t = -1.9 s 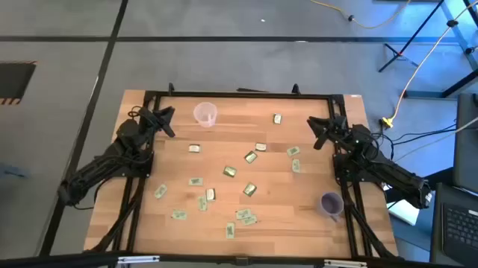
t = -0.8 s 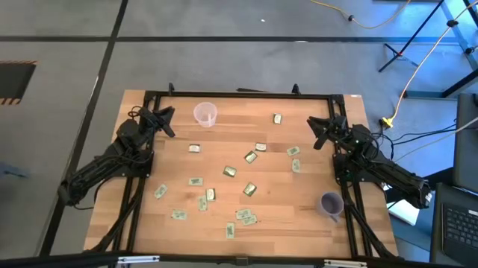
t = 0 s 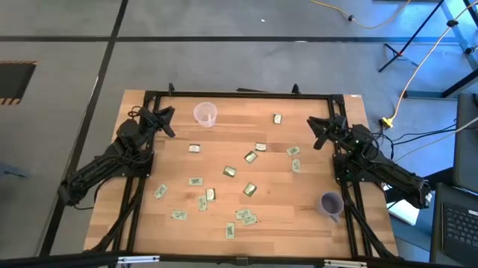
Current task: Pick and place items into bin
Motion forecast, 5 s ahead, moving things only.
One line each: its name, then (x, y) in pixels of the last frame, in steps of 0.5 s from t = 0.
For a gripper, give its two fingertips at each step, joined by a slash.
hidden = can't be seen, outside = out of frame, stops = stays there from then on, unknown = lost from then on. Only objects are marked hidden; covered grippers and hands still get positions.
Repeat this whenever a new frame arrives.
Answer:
robot's left gripper: (173, 108)/(175, 109) (173, 108)/(175, 109) (173, 108)/(175, 109) (173, 108)/(175, 109) (185, 119)/(187, 124) (194, 138)/(195, 142) (197, 145)/(198, 149) (198, 148)/(198, 151) (198, 150)/(198, 150) (206, 142)/(206, 142) (210, 113)/(210, 113)

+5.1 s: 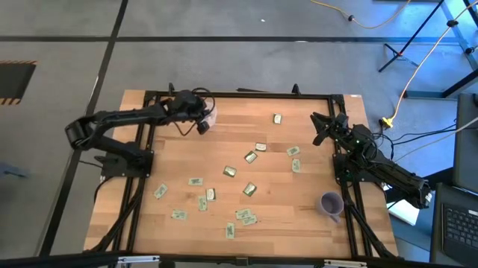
robot's left gripper: (209, 114)/(209, 114) (211, 114)/(211, 114) (210, 105)/(211, 106) (203, 99)/(203, 100) (205, 103)/(206, 104) stops
robot's right gripper: (311, 115)/(313, 113) (311, 115)/(313, 112) (309, 117)/(311, 114) (300, 112)/(302, 109) (278, 110)/(281, 108) (274, 117)/(277, 115) (275, 117)/(278, 115) (275, 118)/(278, 116) (276, 118)/(277, 117) (274, 113)/(275, 112) (240, 95)/(241, 94)

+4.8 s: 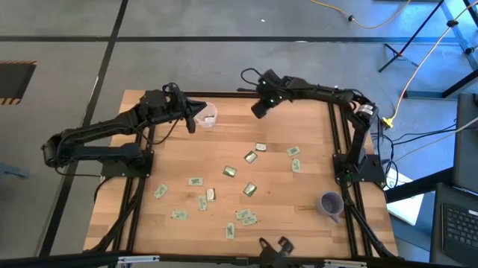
white and gold packet: hidden (229, 96) (217, 107) hidden hidden hidden hidden (201, 119) stops
robot's left gripper: (206, 104)/(206, 105) (205, 108)/(206, 109) (196, 105)/(196, 106) (196, 105)/(196, 106) (196, 106)/(197, 108) (196, 106)/(197, 108) (196, 106)/(197, 108) (197, 114)/(197, 116) (200, 137)/(200, 141) (185, 161)/(185, 165) (168, 181)/(168, 185)
robot's right gripper: (258, 105)/(259, 104) (226, 93)/(226, 92) (213, 104)/(214, 103) (204, 112)/(205, 111) (206, 111)/(206, 109) (205, 110)/(206, 109) (205, 111)/(206, 108) (217, 111)/(219, 107) (241, 118)/(242, 115) (249, 115)/(250, 112) (249, 115)/(250, 111)

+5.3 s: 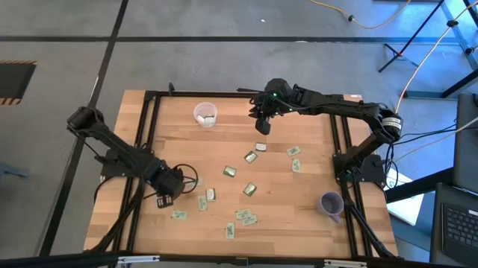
robot's left gripper: (166, 187)/(167, 191) (166, 188)/(167, 191) (165, 189)/(165, 190) (166, 190)/(166, 190) (180, 188)/(180, 188) (201, 150)/(201, 150) (206, 109)/(206, 109) (208, 108)/(208, 108) (207, 109)/(208, 109) (212, 107)/(213, 108) (212, 107)/(213, 108)
robot's right gripper: (249, 115)/(250, 112) (248, 115)/(250, 111) (249, 115)/(250, 111) (249, 115)/(250, 112) (250, 117)/(251, 113) (257, 129)/(258, 125) (263, 141)/(264, 138) (279, 145)/(281, 139) (287, 144)/(290, 138) (288, 151)/(291, 145) (287, 152)/(289, 145)

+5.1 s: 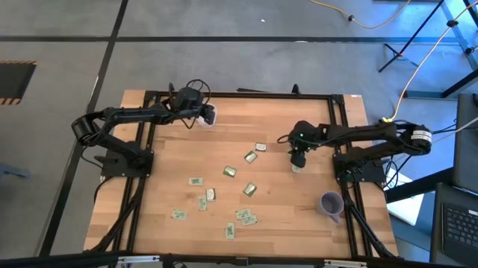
robot's left gripper: (213, 108)/(214, 108) (214, 108)/(215, 109) (214, 108)/(215, 109) (214, 108)/(215, 109) (214, 108)/(215, 109) (216, 107)/(217, 108) (221, 131)/(221, 133) (214, 166)/(214, 167) (204, 173)/(204, 174) (198, 176)/(198, 177) (198, 176)/(198, 177)
robot's right gripper: (288, 153)/(290, 146) (288, 153)/(289, 149) (288, 152)/(289, 149) (287, 152)/(288, 147) (292, 152)/(293, 148) (291, 148)/(291, 148) (272, 130)/(272, 130) (248, 98)/(248, 97) (217, 102)/(217, 102) (207, 107)/(207, 107) (207, 108)/(207, 108)

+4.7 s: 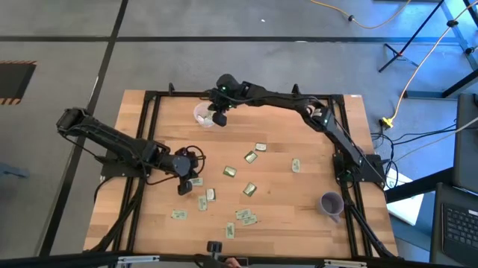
robot's left gripper: (198, 176)/(198, 177) (198, 176)/(198, 177) (197, 176)/(198, 177) (197, 175)/(197, 178) (201, 178)/(201, 181) (199, 181)/(199, 184) (199, 182)/(199, 183) (208, 169)/(208, 169) (211, 120)/(211, 120) (210, 110)/(210, 110) (211, 111)/(212, 111)
robot's right gripper: (208, 109)/(208, 109) (207, 109)/(207, 107) (217, 114)/(217, 109) (237, 122)/(238, 118) (258, 125)/(260, 120) (264, 130)/(265, 125) (264, 131)/(266, 126) (264, 136)/(265, 131) (271, 142)/(272, 138) (273, 143)/(274, 139) (276, 144)/(278, 140)

